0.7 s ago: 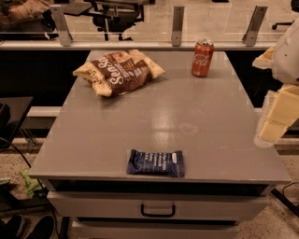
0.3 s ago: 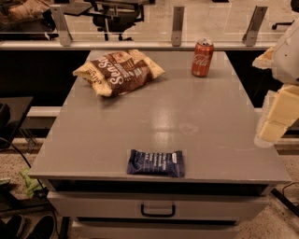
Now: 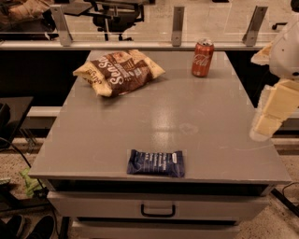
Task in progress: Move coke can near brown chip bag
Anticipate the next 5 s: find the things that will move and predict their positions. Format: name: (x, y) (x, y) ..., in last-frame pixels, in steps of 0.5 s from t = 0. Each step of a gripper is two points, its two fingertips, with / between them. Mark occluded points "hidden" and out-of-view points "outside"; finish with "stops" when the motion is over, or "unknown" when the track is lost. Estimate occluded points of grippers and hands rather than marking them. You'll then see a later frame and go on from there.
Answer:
robot gripper with yellow fingers: (257, 137)/(252, 60) (243, 117)/(248, 51) (231, 99)/(243, 48) (221, 82)/(237, 48) (212, 74)/(228, 49) (204, 70)/(217, 49) (196, 67)/(207, 49) (193, 63)/(202, 48) (192, 60)/(199, 49) (193, 57)/(198, 50) (190, 57)/(195, 49)

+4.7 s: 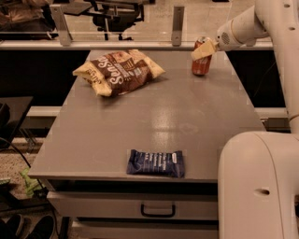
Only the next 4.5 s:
red coke can: (202, 56) (197, 56) (191, 56) (184, 59) (174, 68) (165, 75) (161, 75) (158, 74) stops
robot gripper with yellow fingers: (193, 56)/(198, 49) (189, 57)/(193, 49) (184, 57)/(188, 49) (177, 60)/(181, 52) (168, 69)/(171, 60) (159, 76)/(163, 66) (155, 77)/(159, 67) (152, 77)/(156, 65) (151, 80)/(156, 62) (150, 82)/(155, 61)

